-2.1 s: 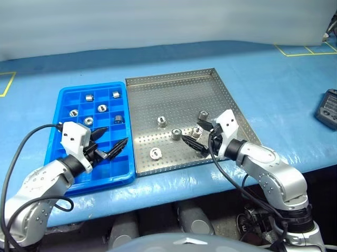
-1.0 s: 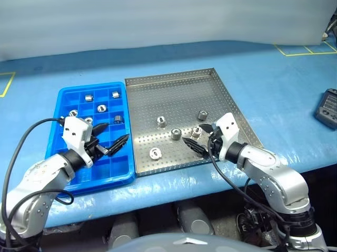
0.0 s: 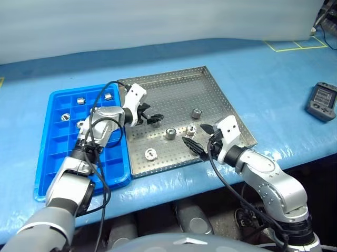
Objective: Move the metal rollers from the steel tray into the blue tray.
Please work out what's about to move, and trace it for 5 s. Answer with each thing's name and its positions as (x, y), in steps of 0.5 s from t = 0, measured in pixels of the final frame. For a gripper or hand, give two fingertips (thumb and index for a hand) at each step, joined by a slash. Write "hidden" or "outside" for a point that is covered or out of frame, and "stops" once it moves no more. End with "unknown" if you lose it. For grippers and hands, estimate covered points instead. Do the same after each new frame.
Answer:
metal roller: (156, 121) (151, 122) (119, 109) (86, 102) (79, 127) hidden hidden (63, 144) stops
metal roller: (151, 154) (148, 155) (151, 154) (155, 154) (159, 153) (159, 153) (154, 154) (151, 154) (152, 154) (152, 154) (152, 147)
metal roller: (171, 134) (167, 134) (171, 134) (175, 134) (180, 135) (180, 135) (174, 134) stops
metal roller: (196, 114) (193, 113) (196, 114) (201, 115) (208, 116) (208, 116) (200, 115) stops
left gripper: (150, 106)/(164, 117) (150, 118)/(156, 124) (116, 107)/(125, 111) (81, 100)/(94, 100) (74, 125)/(87, 123) (87, 117)/(110, 118) (144, 114)/(158, 130) (152, 138)/(157, 159) (152, 142)/(153, 164) (153, 146)/(151, 167) (155, 141)/(154, 155)
right gripper: (182, 137)/(200, 125) (183, 137)/(201, 125) (176, 138)/(193, 125) (169, 139)/(185, 125) (165, 140)/(180, 125) (170, 141)/(185, 126) (182, 141)/(199, 128) (181, 141)/(199, 129) (179, 141)/(196, 129) stops

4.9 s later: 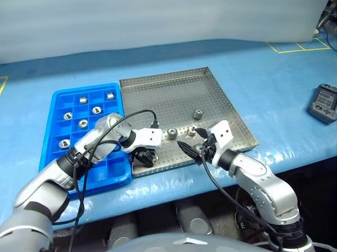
metal roller: (64, 144) hidden hidden hidden hidden hidden (61, 147) (55, 152) (53, 153) (57, 150) (84, 133)
metal roller: (152, 156) (153, 113) (95, 130) (95, 138) (95, 145) hidden hidden (76, 163) (75, 164) hidden (100, 148)
metal roller: (172, 134) (174, 134) (183, 135) (183, 135) (183, 135) (177, 134) (171, 133) (166, 134) (164, 132) (137, 98) (72, 121)
metal roller: (198, 114) (200, 114) (211, 118) (211, 118) (211, 118) (204, 116) (196, 113) (191, 112) (190, 112) (193, 113) (217, 120)
metal roller: (192, 131) (194, 131) hidden hidden hidden hidden (191, 130) (186, 129) (185, 129) (187, 131) (210, 135)
metal roller: (199, 149) (201, 150) hidden hidden hidden hidden (197, 148) (194, 147) (192, 147) (194, 149) hidden
left gripper: (155, 150)/(153, 164) (153, 106)/(161, 119) (88, 125)/(104, 130) (88, 129)/(108, 135) (88, 134)/(112, 140) (116, 121)/(136, 130) (157, 108)/(170, 121) (163, 118)/(175, 129) (161, 127)/(168, 136) (132, 96)/(145, 101) (64, 122)/(82, 122)
right gripper: (177, 141)/(194, 129) (175, 140)/(192, 127) (156, 142)/(172, 125) (156, 146)/(170, 128) (155, 150)/(169, 131) (165, 146)/(180, 129) (179, 140)/(197, 127) (178, 140)/(196, 127) (175, 139)/(194, 126) (164, 142)/(180, 126) (137, 152)/(146, 128)

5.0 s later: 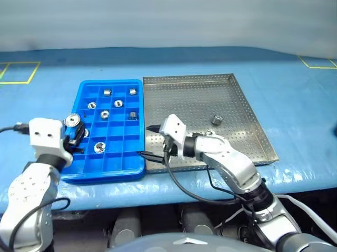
metal roller: (84, 133) (90, 129) (88, 129) (79, 135) (67, 143) (65, 144) (65, 143) (66, 143) (82, 133) (97, 126) (98, 125)
metal roller: (100, 148) (105, 144) (101, 144) hidden (83, 154) (84, 154) (84, 154) (84, 154) hidden (111, 139) (112, 139)
metal roller: (72, 121) (74, 151) hidden hidden (58, 177) (59, 177) (59, 176) (59, 176) (73, 164) hidden hidden
metal roller: (217, 120) (223, 122) (221, 121) hidden (200, 114) (200, 114) (199, 114) (186, 98) (140, 101) (128, 118) (128, 122)
metal roller: (210, 135) (215, 138) (213, 137) hidden (193, 131) (193, 131) (194, 131) (194, 131) (211, 135) (222, 140) (223, 140)
metal roller: hidden hidden hidden (210, 154) (201, 151) (199, 150) (200, 150) (200, 151) hidden (224, 161) (225, 161)
left gripper: (64, 122)/(82, 122) (66, 151)/(82, 152) (64, 144)/(96, 144) (109, 102)/(134, 110) (145, 116)/(166, 130) (158, 129)/(177, 145) (159, 131)/(179, 148) (154, 127)/(174, 141) (124, 126)/(147, 137) (102, 138)/(129, 142) (107, 131)/(134, 137)
right gripper: (137, 152)/(146, 128) (131, 164)/(137, 138) (137, 160)/(146, 135) (172, 115)/(193, 105) (188, 113)/(212, 108) (193, 114)/(213, 111) (194, 114)/(207, 111) (181, 100)/(192, 95) (135, 106)/(143, 97) (119, 121)/(131, 112) (124, 117)/(136, 108)

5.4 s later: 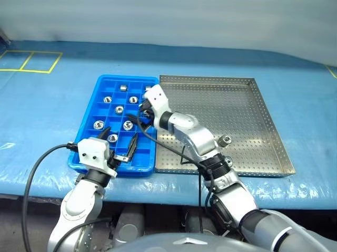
metal roller: (99, 125) (80, 135) (69, 141) (68, 141) (70, 140) (81, 134) (96, 126) (102, 124) (99, 125) (82, 134) (67, 143)
metal roller: (113, 138) (96, 146) (87, 151) (87, 152) (88, 151) hidden (114, 137) (116, 137) (113, 138) (98, 145) (85, 153)
metal roller: hidden (71, 166) (62, 173) (61, 174) (62, 173) (72, 165) (86, 155) (91, 152) (88, 152) (73, 164) (60, 176)
metal roller: (128, 125) (112, 131) (103, 134) (102, 134) (103, 133) (113, 129) (127, 125) (133, 124) (130, 125) (115, 130) (101, 135)
metal roller: (224, 141) (209, 134) (200, 131) (200, 130) (193, 119) (163, 112) (140, 125) (143, 138) (143, 140) hidden (112, 150)
metal roller: (226, 162) (207, 153) (203, 152) (202, 151) (203, 151) hidden hidden hidden hidden (207, 155) (199, 153)
left gripper: (110, 127)/(137, 133) (139, 122)/(163, 133) (153, 128)/(174, 142) (157, 134)/(177, 149) (155, 133)/(175, 148) (135, 132)/(157, 143) (114, 141)/(139, 148) (114, 142)/(139, 151) (123, 138)/(148, 146) (139, 130)/(161, 142) (147, 129)/(168, 142)
right gripper: (127, 115)/(140, 104) (179, 115)/(194, 106) (193, 128)/(207, 118) (193, 131)/(205, 124) (187, 121)/(197, 113) (155, 115)/(164, 106) (130, 127)/(139, 118) (133, 139)/(141, 130) (146, 124)/(155, 113) (179, 116)/(192, 104) (188, 132)/(203, 120)

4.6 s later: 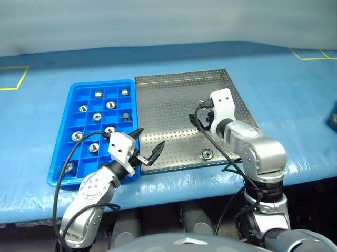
metal roller: (77, 137) (63, 146) (60, 148) (67, 143) (84, 133) (100, 125) (104, 123) (104, 123) (104, 123) hidden (104, 123)
metal roller: (94, 148) (82, 155) (79, 157) (85, 153) (100, 144) (114, 138) (117, 137) (117, 138) (117, 138) hidden (121, 143)
metal roller: (68, 167) (57, 179) (54, 181) (60, 175) (74, 163) (88, 153) (92, 151) stops
metal roller: (110, 131) (97, 137) (95, 138) (101, 135) (116, 129) (130, 125) (134, 124) (134, 124) (134, 124) (134, 124) hidden
metal roller: hidden (112, 150) (112, 150) hidden (135, 142) hidden hidden (146, 140) stops
metal roller: (207, 155) (196, 152) (196, 150) (198, 148) (166, 124) (131, 136) (126, 147) (126, 153) (126, 155) (126, 154) (123, 152)
left gripper: (143, 128)/(165, 141) (148, 130)/(169, 143) (150, 131)/(170, 143) (144, 133)/(165, 145) (115, 133)/(140, 139) (92, 150)/(122, 153) (95, 154)/(125, 158) (100, 150)/(129, 155) (103, 147)/(132, 153) stops
right gripper: (190, 115)/(204, 103) (188, 138)/(203, 126) (184, 148)/(197, 136) (189, 150)/(199, 140) (157, 127)/(166, 117) (123, 140)/(131, 129) (121, 151)/(128, 136) (127, 152)/(136, 134) (129, 153)/(140, 134) stops
gloved hand on the left: outside outside outside outside outside outside outside outside (244, 79)/(229, 64) (122, 139)/(115, 131) (128, 145)/(115, 143)

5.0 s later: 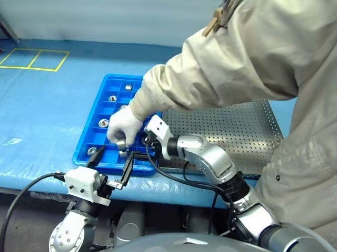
metal roller: (104, 123) (104, 123) (102, 124) (102, 124) (101, 124) (101, 124) (97, 126) (89, 130) (83, 133) stops
metal roller: (121, 143) hidden hidden hidden hidden (231, 139) (228, 137) (220, 133) (214, 132) stops
metal roller: (92, 151) (92, 151) (91, 152) (90, 152) (90, 152) (90, 152) (86, 154) (79, 160) (74, 164) stops
metal roller: hidden (134, 124) (133, 124) (132, 124) (132, 124) (132, 124) (128, 125) (121, 127) (115, 129) stops
metal roller: (145, 140) (145, 141) (144, 141) (144, 141) (144, 141) (144, 141) (141, 141) (134, 143) (130, 144) stops
metal roller: (123, 152) hidden hidden (193, 132) (193, 132) (191, 132) (187, 131) (180, 129) (177, 131) stops
left gripper: (105, 145)/(133, 152) (106, 145)/(134, 153) (107, 147)/(135, 154) (108, 147)/(135, 154) (107, 147)/(134, 154) (108, 147)/(135, 154) (110, 141)/(137, 149) (122, 136)/(147, 147) (127, 133)/(151, 146) (127, 135)/(151, 147) (126, 136)/(150, 148)
right gripper: (128, 154)/(140, 135) (128, 154)/(139, 135) (127, 154)/(138, 136) (127, 154)/(138, 136) (126, 155)/(138, 137) (126, 155)/(137, 137) (132, 143)/(145, 128) (157, 125)/(172, 116) (168, 131)/(180, 124) stops
gloved hand on the left: (128, 145)/(115, 143) outside outside (195, 130)/(198, 124) (256, 144)/(245, 130) (312, 209)/(306, 213) outside outside (175, 124)/(164, 115) (176, 124)/(167, 124) (178, 122)/(167, 121)
gloved hand on the right: outside outside outside outside (314, 177)/(317, 190) outside (318, 235)/(312, 231) (308, 230)/(302, 227) outside outside outside

